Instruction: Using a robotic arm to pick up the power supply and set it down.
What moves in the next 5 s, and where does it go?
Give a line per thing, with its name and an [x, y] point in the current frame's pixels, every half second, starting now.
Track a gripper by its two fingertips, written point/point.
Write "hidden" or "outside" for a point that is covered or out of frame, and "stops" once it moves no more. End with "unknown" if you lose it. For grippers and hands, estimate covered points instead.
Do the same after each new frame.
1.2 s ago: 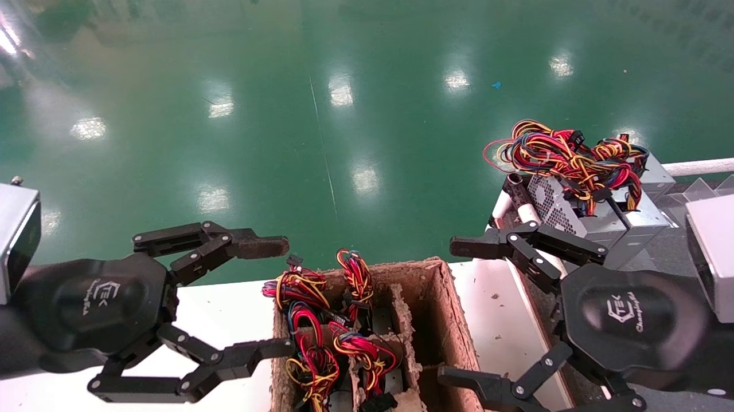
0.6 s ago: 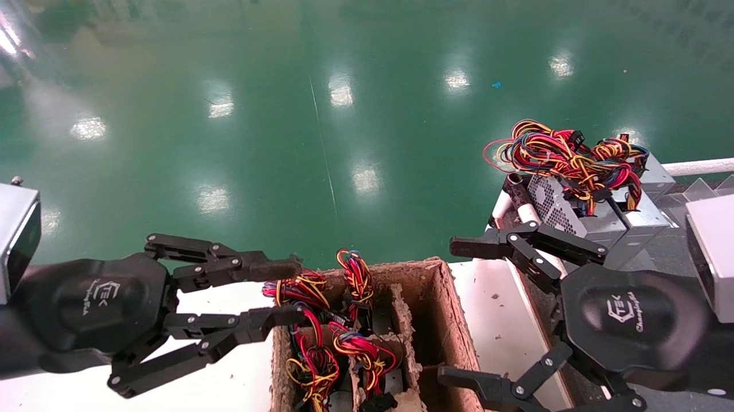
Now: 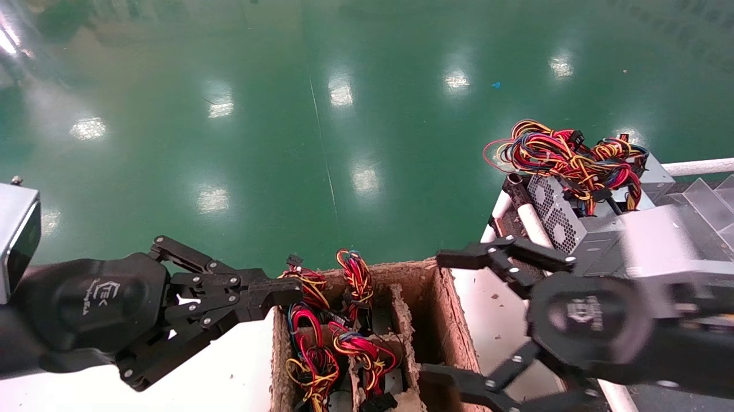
power supply with colored cables: [370, 371] [370, 371] [370, 371] [370, 371] [373, 369] [402, 340] [521, 203] [659, 41] hidden [703, 265] [688, 229]
robot's left gripper: [290, 256]/[290, 246] [290, 255]/[290, 248] [288, 267]/[288, 237] [280, 292]/[280, 217] [267, 312]/[269, 204] stops
robot's right gripper: [426, 377]/[434, 290] [388, 397]/[400, 330] [361, 388]/[374, 335] [356, 379]/[365, 346] [362, 367]/[365, 356] [401, 300]/[403, 293] [520, 74]/[523, 67] outside outside outside outside

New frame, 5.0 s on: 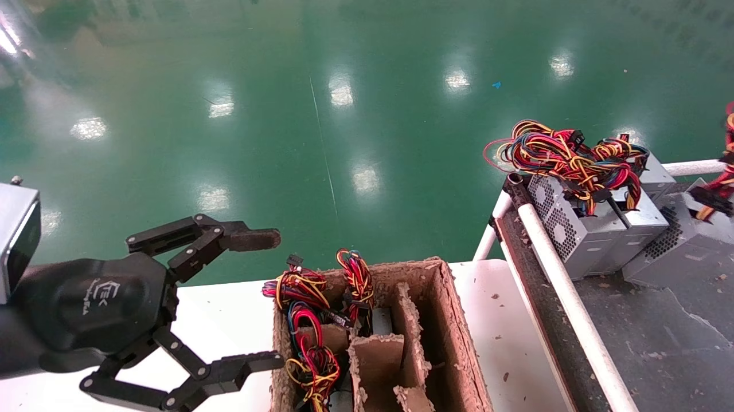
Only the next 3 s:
power supply with colored cables: [688, 229] [673, 213] [662, 205] stops
robot's right gripper: outside [698, 142]/[703, 138] [693, 147]/[700, 141] [659, 152]/[677, 134] [585, 193]/[610, 154] [526, 244]/[547, 187] [475, 313]/[486, 235]

